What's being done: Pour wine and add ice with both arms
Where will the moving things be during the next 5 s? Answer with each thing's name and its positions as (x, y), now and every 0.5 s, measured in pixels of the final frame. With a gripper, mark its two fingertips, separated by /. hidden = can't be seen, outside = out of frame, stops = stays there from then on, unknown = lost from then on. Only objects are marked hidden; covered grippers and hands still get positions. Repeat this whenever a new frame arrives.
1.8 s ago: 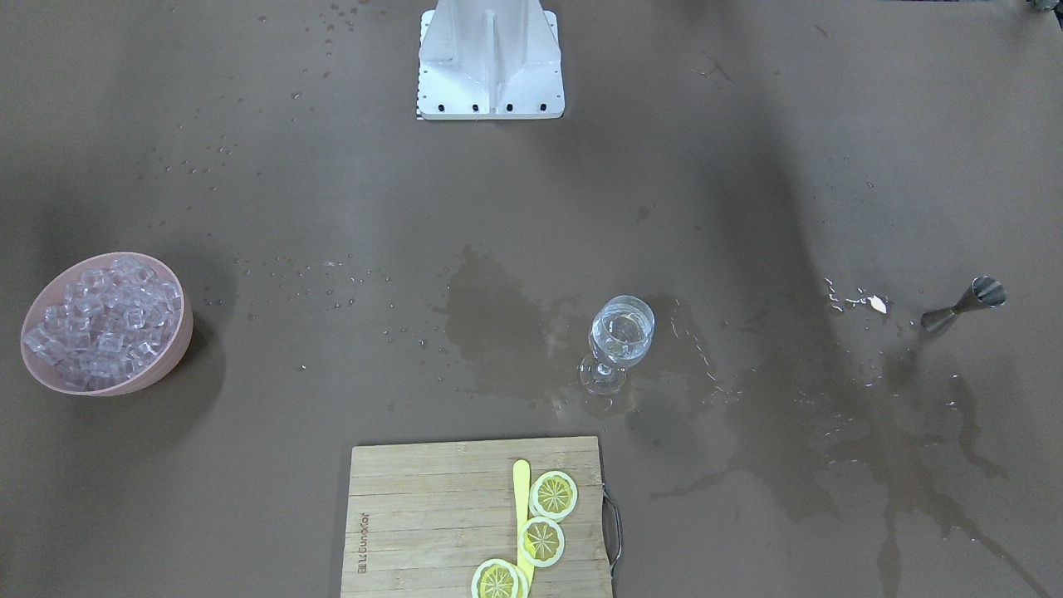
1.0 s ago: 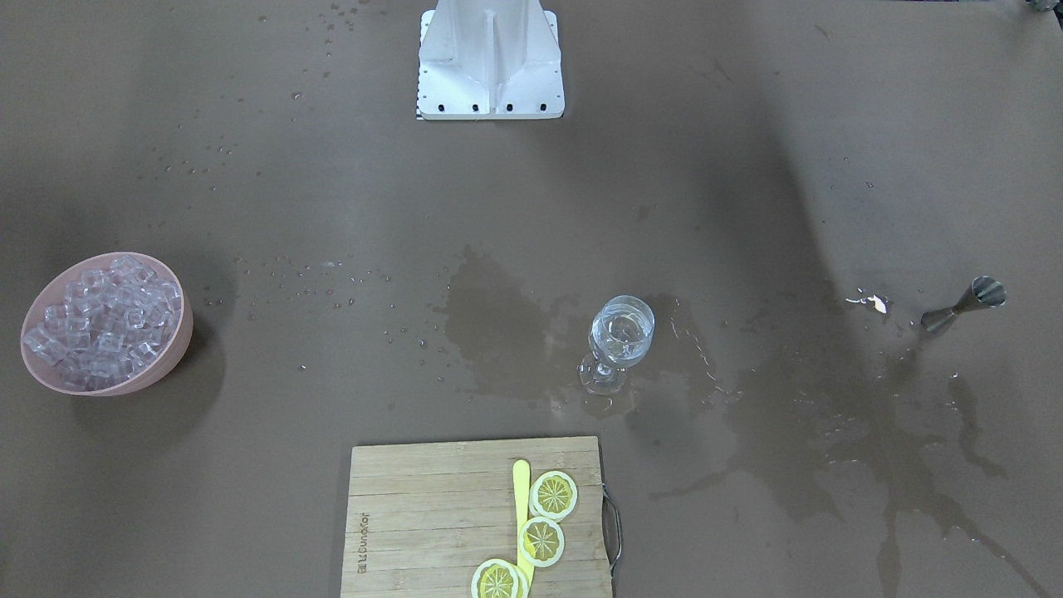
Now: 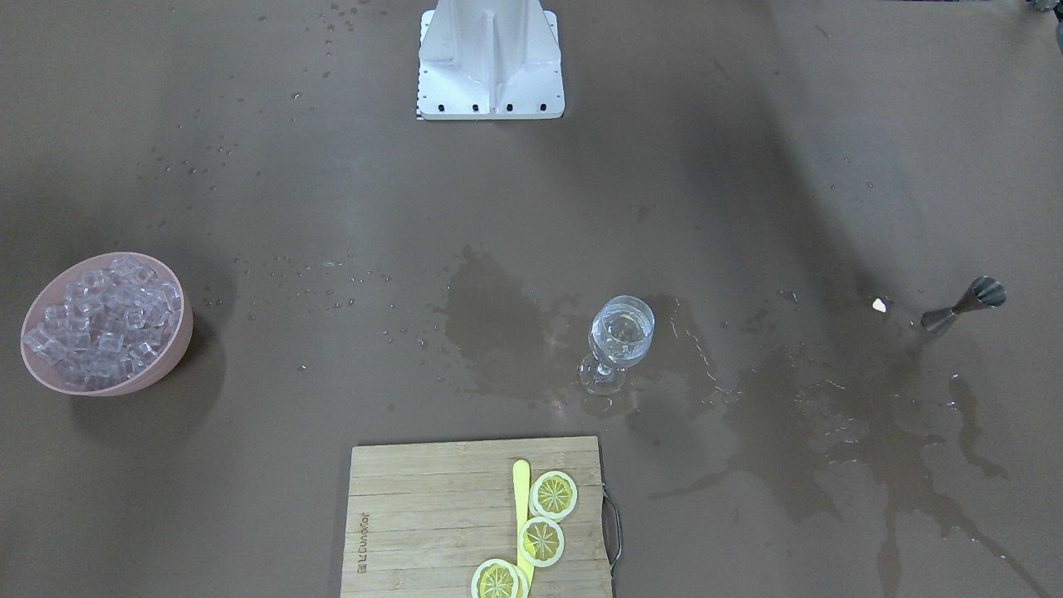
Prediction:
robot's left gripper: outside outside outside outside/(1033, 231) outside/(1031, 232) outside/(1022, 244) (1056, 256)/(1003, 262) (1035, 273)/(982, 280) (1028, 274)/(975, 281) stops
robot's right gripper: outside (56, 293)/outside (91, 311)/(18, 316) (127, 334)/(67, 337) (127, 343)/(92, 345) (128, 339)/(95, 340) (127, 336)/(98, 337) stops

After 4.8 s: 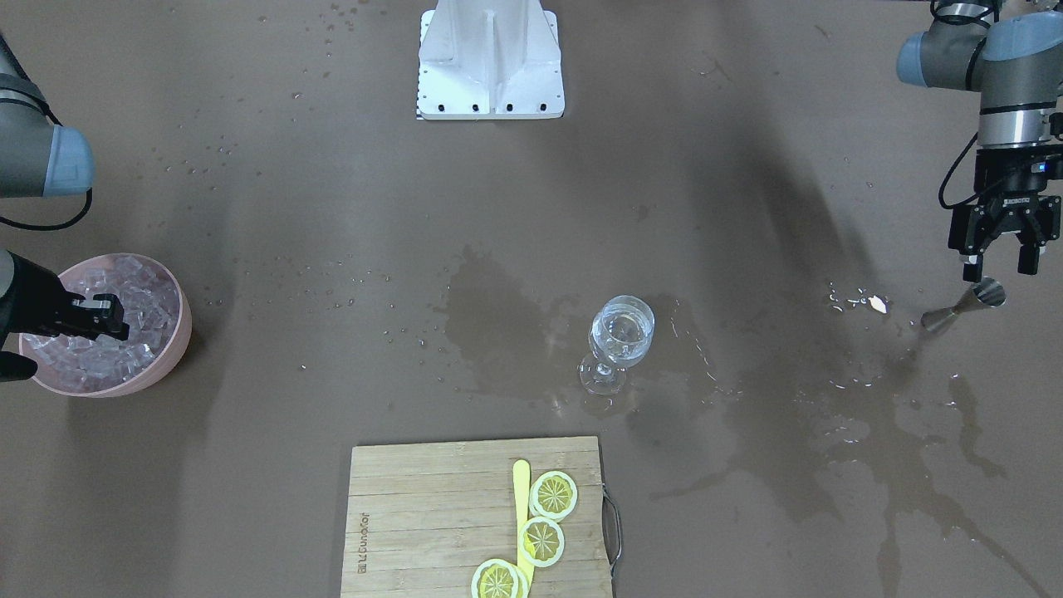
clear ice cube: (90, 346) (90, 346) (90, 346) (90, 346) (92, 347) (97, 352) (103, 357) (119, 359) (137, 360) (155, 359) (171, 358)
robot's left gripper: (1025, 275)/(973, 282) (1026, 274)/(974, 281) (1027, 272)/(976, 278) (1016, 274)/(966, 279) (1011, 280)/(960, 287) (1005, 286)/(954, 292) (1000, 296)/(951, 303) (994, 304)/(947, 311) (1002, 302)/(957, 310) (1015, 300)/(971, 310) (1005, 301)/(961, 311)
robot's right gripper: (128, 334)/(109, 336) (123, 336)/(104, 338) (112, 340)/(92, 342) (97, 342)/(76, 345) (100, 344)/(78, 347) (109, 346)/(86, 350) (119, 353)/(96, 356) (122, 359)/(98, 362) (163, 356)/(139, 358) (189, 354)/(165, 355) (191, 353)/(166, 354)

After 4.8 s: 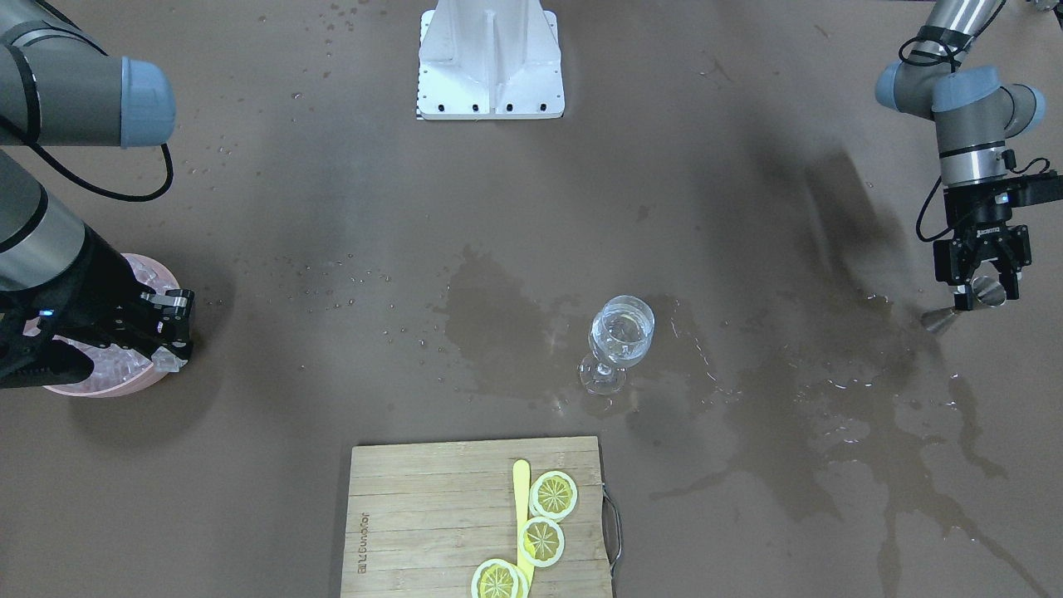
clear ice cube: (168, 359) (177, 356) (202, 355) (235, 354) (269, 353) (298, 352) (324, 351) (348, 349) (366, 344) (385, 339) (395, 344)
robot's left gripper: (1009, 300)/(966, 310) (1002, 302)/(959, 312) (999, 306)/(958, 316) (990, 314)/(950, 323) (984, 319)/(945, 328) (978, 325)/(944, 333) (969, 329)/(947, 334) (962, 331)/(951, 334) (960, 329)/(949, 331) (969, 326)/(956, 328) (982, 324)/(969, 327)
robot's right gripper: (190, 353)/(166, 355) (202, 349)/(178, 351) (241, 343)/(218, 344) (265, 340)/(242, 341) (290, 346)/(267, 346) (319, 345)/(296, 345) (346, 342)/(323, 341) (362, 347)/(339, 346) (375, 344)/(352, 343) (403, 335)/(380, 334) (421, 342)/(398, 342)

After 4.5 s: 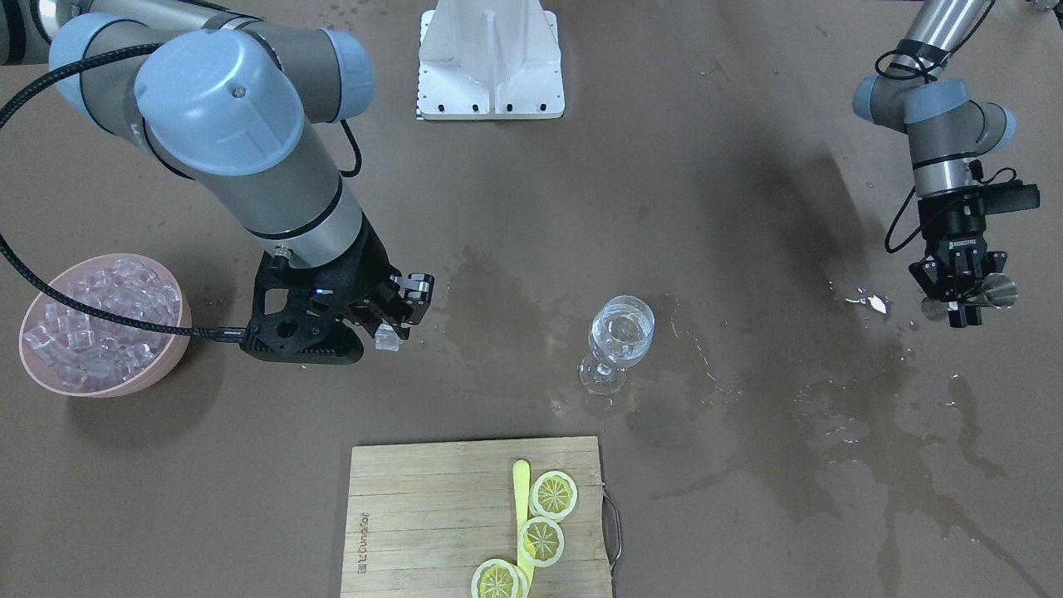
metal jigger: (973, 297) (954, 290) (931, 283) (844, 265) (781, 255) (749, 257) (731, 260) (725, 264) (702, 272) (690, 281) (688, 287)
clear ice cube: (387, 339) (396, 345) (404, 350) (407, 347) (419, 341) (445, 331) (454, 328) (440, 335) (403, 354) (393, 359) (392, 359)
robot's left gripper: (971, 326)/(959, 328) (982, 324)/(969, 326) (915, 312)/(901, 314) (840, 306)/(823, 308) (786, 292)/(768, 295) (749, 294)/(731, 297) (750, 295)/(733, 298) (747, 296)/(730, 299) (728, 303)/(712, 307) (710, 314)/(694, 318) (711, 318)/(695, 322)
robot's right gripper: (405, 334)/(382, 334) (422, 343)/(399, 342) (421, 347)/(398, 346) (424, 345)/(401, 344) (435, 339)/(411, 338) (464, 325)/(440, 324) (483, 315)/(459, 315) (458, 331)/(434, 330) (414, 353)/(391, 353) stops

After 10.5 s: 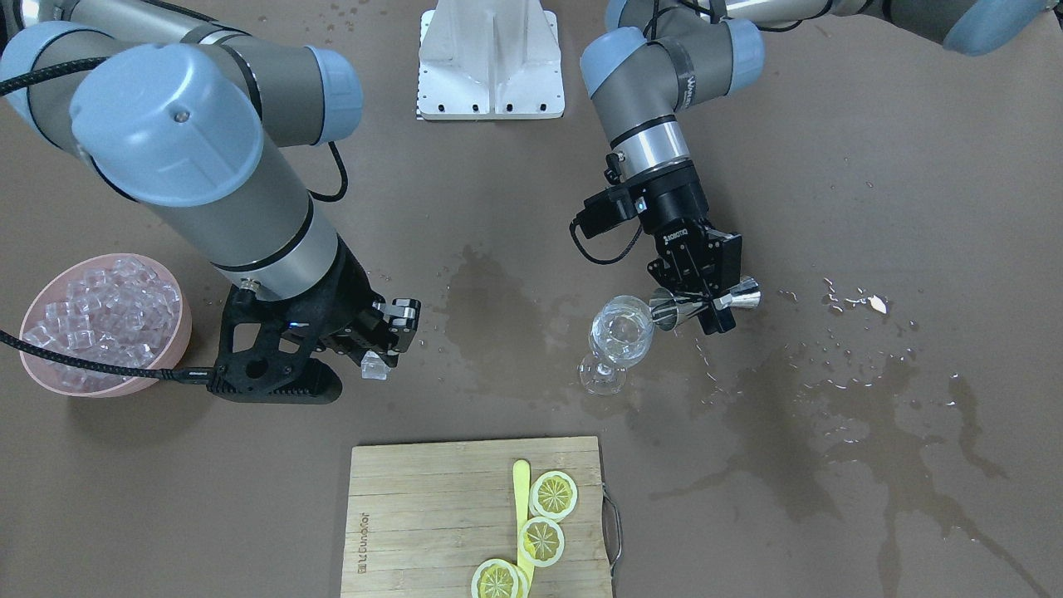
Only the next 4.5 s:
metal jigger: (701, 304) (701, 305) (699, 305) (698, 304) (696, 302) (753, 311) (820, 322) (895, 321) (970, 320) (1046, 319)
clear ice cube: (374, 367) (369, 369) (363, 371) (356, 374) (350, 377) (357, 373) (366, 369) (446, 356) (529, 342) (613, 329)
robot's left gripper: (727, 329)/(715, 331) (727, 332)/(716, 333) (723, 331)/(712, 333) (725, 331)/(714, 332) (723, 331)/(710, 333) (747, 337)/(731, 339) (843, 353)/(823, 354) (947, 376)/(926, 376) (1040, 361)/(1020, 361) outside
robot's right gripper: (395, 360)/(370, 360) (389, 363)/(364, 363) (381, 366)/(356, 366) (376, 369)/(351, 368) (372, 371)/(347, 370) (367, 373)/(342, 372) (383, 365)/(358, 364) (461, 328)/(437, 329) (546, 329)/(523, 331) (610, 313)/(587, 316)

